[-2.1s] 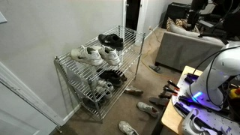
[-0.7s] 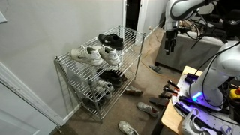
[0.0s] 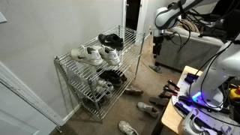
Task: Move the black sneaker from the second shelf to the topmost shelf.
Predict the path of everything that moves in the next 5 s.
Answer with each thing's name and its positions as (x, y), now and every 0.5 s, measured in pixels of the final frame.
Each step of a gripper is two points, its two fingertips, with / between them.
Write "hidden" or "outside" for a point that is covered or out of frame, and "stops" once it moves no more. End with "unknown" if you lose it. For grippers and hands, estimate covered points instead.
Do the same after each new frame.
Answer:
gripper: (159, 55)/(156, 58) (153, 54)/(150, 57) (153, 54)/(150, 57) (148, 67)/(145, 71) (144, 76)/(140, 81) (136, 79)/(132, 84) (130, 80)/(126, 84) (129, 80)/(124, 84) (129, 81)/(124, 85) (121, 79)/(116, 83) (115, 70)/(108, 73)

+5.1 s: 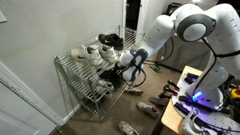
black sneaker: (110, 77) (110, 77) (110, 77) (110, 77) (110, 77) (112, 81) (120, 82) (128, 79) (135, 76) (136, 72) (136, 72)
gripper: (116, 70)/(109, 73) (122, 73)/(116, 77) (122, 75)/(117, 79) (120, 78)/(117, 80) (120, 78)/(119, 78) (122, 80)/(122, 81) (131, 81)/(130, 82) (140, 81)/(139, 81) (147, 76)/(146, 76) (147, 73)/(146, 73) (148, 73)/(147, 73)

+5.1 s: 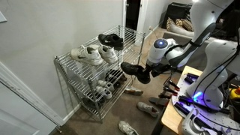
black sneaker: (136, 72) (141, 65) (144, 58) (147, 51) (150, 44) (149, 39) (143, 37) (138, 35) (135, 32) (134, 29) (130, 30)
gripper: (148, 73)/(147, 73) (151, 69)/(150, 69) (154, 60)/(153, 60) (157, 52)/(156, 52) (162, 45)/(161, 45) (162, 40)/(161, 40) (153, 38)/(152, 38) (149, 37)/(148, 38) (146, 31)/(144, 31) (145, 31)/(144, 31) (144, 30)/(143, 30)

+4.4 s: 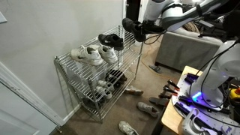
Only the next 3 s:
black sneaker: (134, 29) (131, 30) (127, 31) (123, 35) (120, 38) stops
gripper: (145, 31)/(144, 31) (145, 31)/(144, 31) (138, 29)/(137, 29) (131, 34)/(130, 34) (129, 32)/(125, 33) (129, 25)/(121, 27) (129, 24)/(120, 26)

